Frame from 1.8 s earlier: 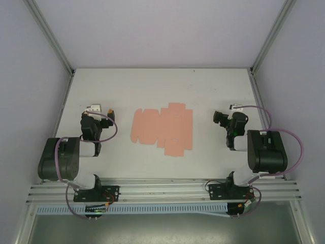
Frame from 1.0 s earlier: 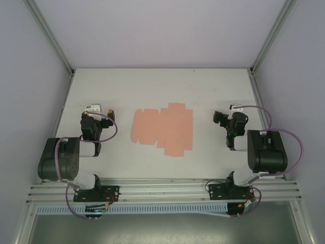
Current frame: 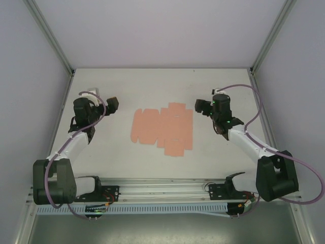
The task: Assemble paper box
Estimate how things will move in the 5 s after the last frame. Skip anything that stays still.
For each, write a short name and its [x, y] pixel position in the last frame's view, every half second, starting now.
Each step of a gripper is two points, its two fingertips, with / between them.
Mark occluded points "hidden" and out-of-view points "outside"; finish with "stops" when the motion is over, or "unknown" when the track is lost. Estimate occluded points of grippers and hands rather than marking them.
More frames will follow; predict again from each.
salmon-pink paper box blank: [164, 128] [164, 128] [164, 128] [163, 128] [162, 124] [162, 109] [164, 101] [163, 95] [159, 96] [160, 106] [164, 125]
robot's left gripper: [99, 100]/[115, 97] [125, 121]/[138, 116] [129, 124]/[140, 118] [134, 123]/[144, 117] [144, 122]/[147, 120] [144, 108]/[144, 108] [142, 100]/[142, 101] [141, 100]/[141, 100] [139, 100]/[139, 100] [139, 113]/[145, 111] [135, 128]/[145, 123]
robot's right gripper: [199, 101]/[215, 102] [186, 122]/[191, 124] [188, 125]/[191, 126] [188, 125]/[191, 126] [188, 124]/[190, 125] [194, 110]/[206, 115] [198, 106]/[205, 105] [195, 104]/[196, 104] [184, 99]/[184, 99] [179, 104]/[179, 104] [181, 108]/[181, 108]

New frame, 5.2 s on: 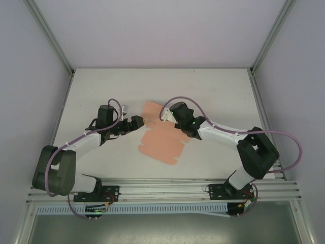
robot's left gripper: [135, 126]/[145, 121] [139, 101]/[149, 97] [145, 100]/[154, 96] [153, 106]/[159, 102] [156, 105]/[161, 100] [147, 111]/[155, 111] [137, 115]/[146, 118] [144, 118]/[150, 121] [149, 119]/[150, 120] [150, 120]/[152, 121] [149, 118]/[153, 121]
robot's right gripper: [180, 112]/[180, 112] [174, 110]/[174, 110] [173, 106]/[173, 106] [171, 106]/[171, 106] [171, 109]/[171, 109] [176, 107]/[176, 107] [182, 108]/[182, 108] [181, 110]/[181, 110] [182, 108]/[182, 108] [183, 108]/[183, 108] [183, 110]/[183, 110]

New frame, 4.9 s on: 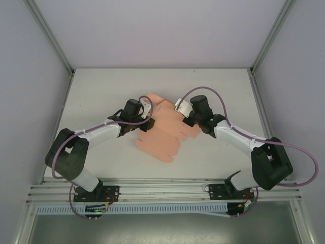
salmon-pink paper box blank: [164, 127] [164, 128] [166, 130] [170, 133] [166, 131] [164, 133] [164, 133] [161, 134] [161, 136] [162, 136] [162, 134]
robot's left gripper: [149, 118]/[153, 121] [152, 118]/[156, 120] [156, 121]/[161, 124] [159, 124]/[165, 127] [153, 122]/[160, 125] [151, 124]/[158, 127] [156, 124]/[159, 125] [154, 127]/[157, 128] [152, 127]/[158, 128] [150, 119]/[159, 120] [141, 125]/[148, 125]
robot's right gripper: [184, 110]/[184, 110] [183, 110]/[183, 110] [183, 111]/[183, 111] [184, 110]/[184, 110] [183, 112]/[183, 112] [180, 113]/[180, 113] [179, 114]/[179, 114] [172, 121]/[172, 121] [173, 122]/[173, 122] [175, 115]/[175, 115] [174, 115]/[174, 115]

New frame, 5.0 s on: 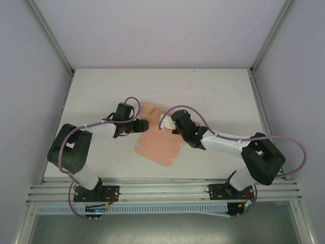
salmon-pink paper box blank: [162, 134] [165, 133] [164, 134] [166, 125] stops
robot's left gripper: [141, 125]/[148, 125] [153, 125]/[154, 125] [159, 126]/[162, 127] [152, 125]/[157, 127] [151, 136]/[152, 136] [154, 135]/[154, 135] [149, 133]/[152, 133] [123, 96]/[138, 101] [137, 94]/[144, 107] [141, 91]/[144, 102] [142, 101]/[144, 106]
robot's right gripper: [174, 115]/[174, 115] [174, 113]/[174, 113] [174, 115]/[174, 115] [177, 108]/[177, 108] [172, 106]/[172, 106] [167, 116]/[167, 116] [168, 115]/[168, 115] [168, 115]/[168, 115] [170, 113]/[170, 113] stops

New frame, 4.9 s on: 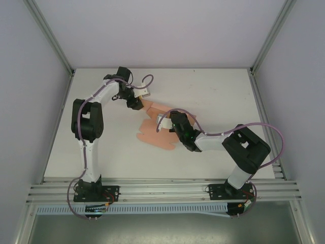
robot's left gripper: [142, 101]/[143, 106] [144, 102]/[145, 103] [147, 113]/[147, 113] [151, 117]/[153, 118] [145, 120]/[153, 126] [118, 105]/[133, 107] [128, 99]/[138, 99] [144, 114]/[151, 116] [146, 113]/[153, 116] [150, 107]/[157, 111] [155, 107]/[158, 110]
robot's right gripper: [171, 112]/[171, 112] [172, 111]/[172, 111] [171, 112]/[171, 112] [172, 113]/[172, 113] [173, 118]/[173, 118] [173, 118]/[173, 118] [173, 105]/[173, 105] [172, 106]/[172, 106] [170, 108]/[170, 108] stops

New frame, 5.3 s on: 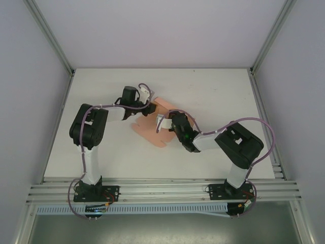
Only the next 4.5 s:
salmon-pink paper box blank: [163, 123] [163, 122] [163, 122] [164, 122] [164, 123] [167, 124] [164, 119] [164, 128] [165, 130] [166, 129]
robot's left gripper: [157, 105]/[158, 106] [159, 104]/[160, 104] [159, 105]/[161, 106] [162, 104]/[164, 105] [160, 105]/[160, 105] [156, 108]/[156, 108] [146, 107]/[146, 107] [153, 114]/[153, 114] [157, 119]/[157, 119] [158, 116]/[159, 116]
robot's right gripper: [170, 111]/[170, 111] [171, 111]/[171, 111] [171, 112]/[171, 112] [171, 112]/[171, 112] [171, 112]/[171, 112] [173, 110]/[173, 110] [173, 113]/[173, 113] [186, 111]/[196, 103] [187, 121]/[196, 114] [185, 122]/[191, 117]

